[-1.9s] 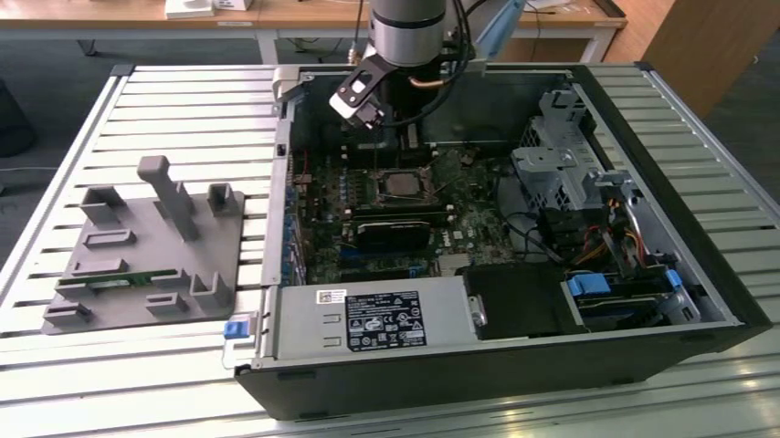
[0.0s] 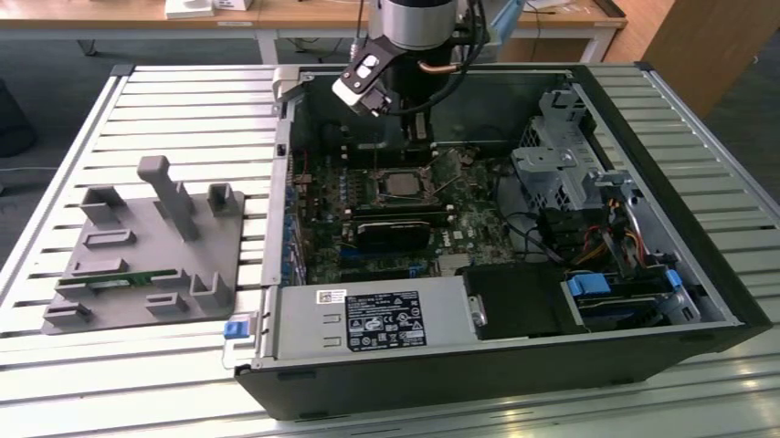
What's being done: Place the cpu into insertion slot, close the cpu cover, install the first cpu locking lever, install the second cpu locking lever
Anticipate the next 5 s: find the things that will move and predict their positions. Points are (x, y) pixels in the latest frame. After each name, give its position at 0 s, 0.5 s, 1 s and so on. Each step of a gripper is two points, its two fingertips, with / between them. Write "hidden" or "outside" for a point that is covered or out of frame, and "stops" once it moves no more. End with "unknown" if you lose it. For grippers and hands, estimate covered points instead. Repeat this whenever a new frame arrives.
gripper: (411, 167)/(411, 166) (417, 165)/(417, 165) (427, 165)/(427, 164) (435, 165)/(435, 164) (438, 165)/(438, 164) (443, 165)/(443, 165) (447, 165)/(447, 165) (451, 165)/(451, 165) (455, 165)/(455, 164) stops

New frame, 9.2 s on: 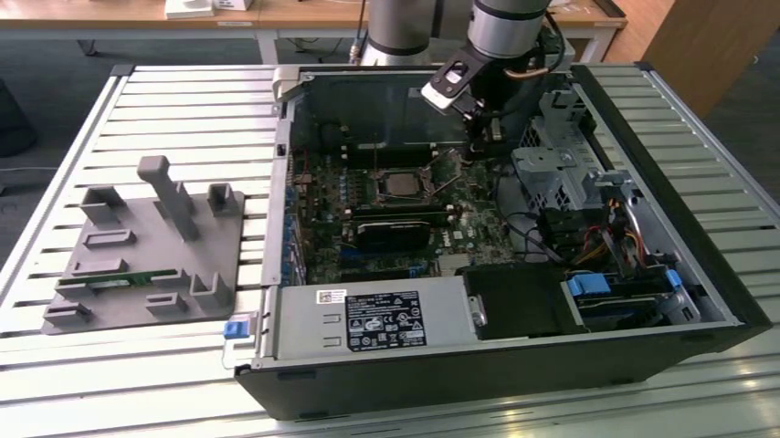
gripper: (471, 166)/(471, 166) (470, 169)/(470, 168) (468, 169)/(468, 169) (464, 170)/(464, 170) (459, 170)/(459, 170) (458, 170)/(458, 170) (457, 170)/(457, 170) (455, 170)/(455, 170) (453, 171)/(453, 170) stops

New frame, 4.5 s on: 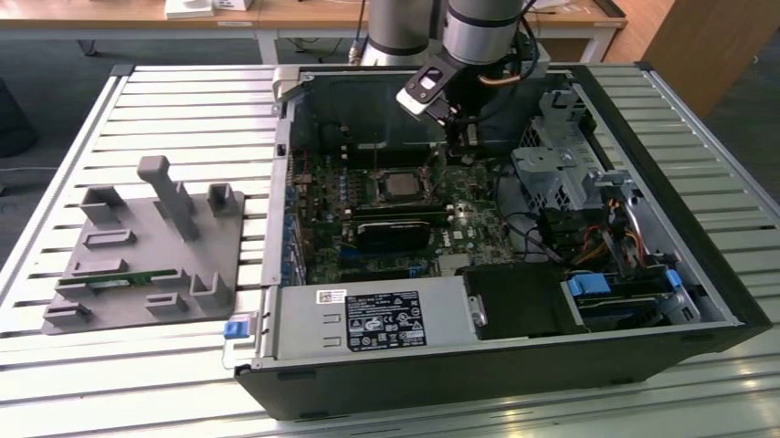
metal CPU socket cover: (435, 165) (433, 165) (430, 165) (428, 165) (421, 170) (415, 175) (409, 179) (402, 184) stops
gripper: (451, 171)/(451, 171) (447, 171)/(447, 171) (444, 172)/(444, 171) (441, 172)/(441, 172) (438, 172)/(438, 172) (436, 173)/(436, 172) (434, 173)/(433, 173) (431, 174)/(431, 174) (426, 175)/(426, 174) (421, 175)/(421, 175) (416, 175)/(416, 175)

